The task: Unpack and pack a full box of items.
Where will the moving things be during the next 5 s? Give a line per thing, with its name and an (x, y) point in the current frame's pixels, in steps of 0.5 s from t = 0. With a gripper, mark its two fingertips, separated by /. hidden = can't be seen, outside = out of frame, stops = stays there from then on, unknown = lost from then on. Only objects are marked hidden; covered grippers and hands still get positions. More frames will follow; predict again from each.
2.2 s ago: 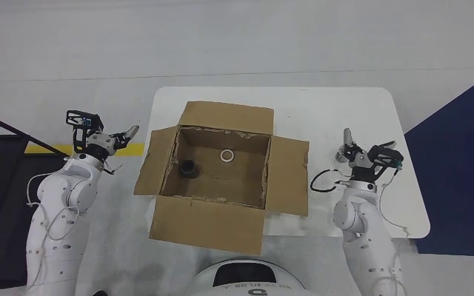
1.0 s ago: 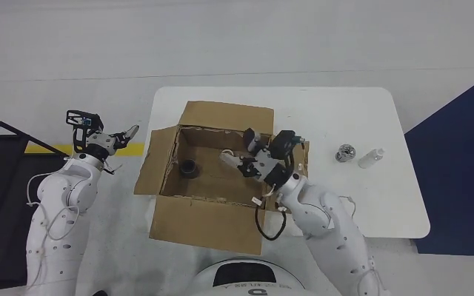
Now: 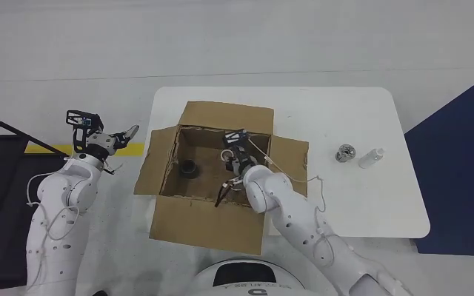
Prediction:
white tape roll: (227, 155) (227, 155) (222, 157) (216, 159) (217, 159) (214, 160) (211, 159) (295, 126) (339, 169) stops
robot's right gripper: (223, 156)/(238, 150) (224, 154)/(236, 150) (218, 160)/(226, 156) (215, 155)/(222, 151) (216, 158)/(224, 153) (213, 154)/(213, 154) (214, 151)/(215, 151) (302, 120)/(303, 120) (347, 165)/(348, 165) (354, 174)/(354, 174) (345, 167)/(359, 173)

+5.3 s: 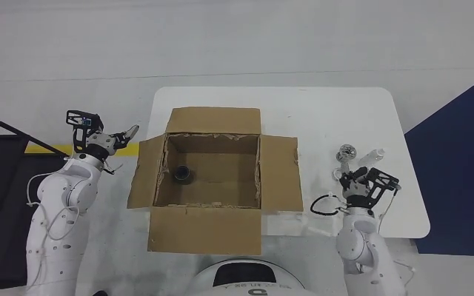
dark cylindrical cup: (183, 175) (183, 175) (183, 175) (183, 175) (183, 175) (185, 175) (186, 175) (213, 158) (240, 142) (256, 132) (327, 149)
robot's right gripper: (342, 159)/(361, 167) (273, 154)/(304, 144) (224, 170)/(256, 143) (173, 179)/(198, 161) (179, 171)/(196, 161) (184, 169)/(199, 163) (189, 172)/(198, 167) (187, 164)/(188, 164) (221, 141)/(222, 141) (265, 131)/(265, 131) (336, 150)/(337, 150)

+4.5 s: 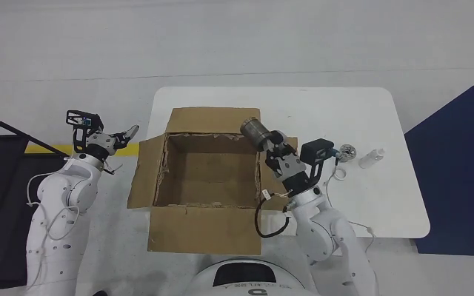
dark cylindrical cup: (256, 132) (327, 149) (376, 192) (370, 190) (364, 189) (358, 187) stops
robot's right gripper: (265, 131)/(265, 131) (336, 150)/(337, 150) (386, 193)/(386, 193) (375, 187)/(375, 187) (371, 186)/(372, 186) (365, 179)/(377, 187) (366, 164)/(378, 172) (335, 161)/(367, 176) (334, 162)/(370, 178) (358, 168)/(393, 193) (365, 179)/(390, 199)

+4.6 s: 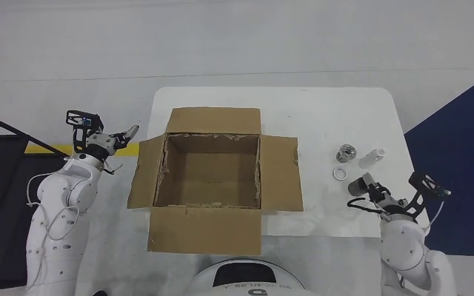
dark cylindrical cup: (358, 186) (358, 186) (358, 186) (357, 185) (359, 174) (318, 178) (308, 184) (235, 186) (221, 175) (223, 171) (230, 169)
robot's right gripper: (363, 171)/(397, 199) (368, 180)/(387, 195) (366, 181)/(381, 192) (369, 184)/(373, 187) (372, 180)/(373, 180) (329, 176)/(329, 176) (317, 180)/(318, 180) (243, 178)/(244, 177) (220, 167)/(221, 167) (235, 158)/(235, 158) (236, 161)/(241, 160)

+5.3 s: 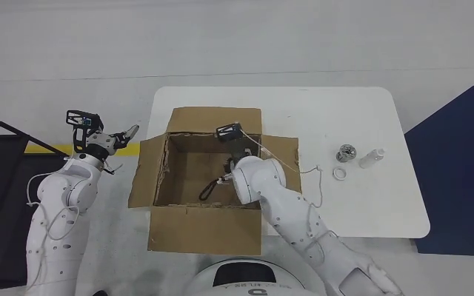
white tape roll: (339, 173) (339, 173) hidden hidden hidden (339, 173) (339, 173) (335, 171) (308, 162) (288, 170) (252, 178)
robot's right gripper: (224, 162)/(250, 154) (256, 144)/(280, 142) (313, 148)/(337, 157) (307, 148)/(347, 162) (333, 171)/(367, 187) (342, 170)/(357, 179) (345, 175)/(348, 176) (348, 172)/(349, 173) (311, 161)/(311, 162) (285, 170)/(285, 170) (242, 178)/(243, 178)

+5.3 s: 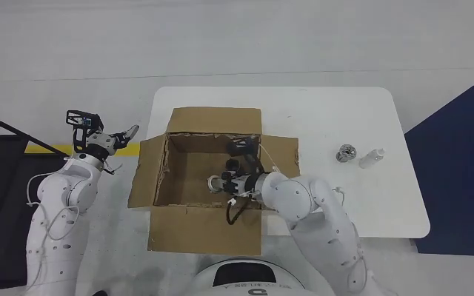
white tape roll: (215, 184) (214, 184) hidden (226, 184) stops
robot's right gripper: (220, 180)/(220, 180) (221, 179)/(221, 179) (222, 178)/(233, 174) (248, 154)/(266, 155) (282, 135)/(319, 153) (317, 130)/(348, 159) (378, 132)/(399, 173) (372, 131)/(396, 168) (368, 134)/(394, 169) (371, 143)/(385, 161) (376, 150)/(382, 159)

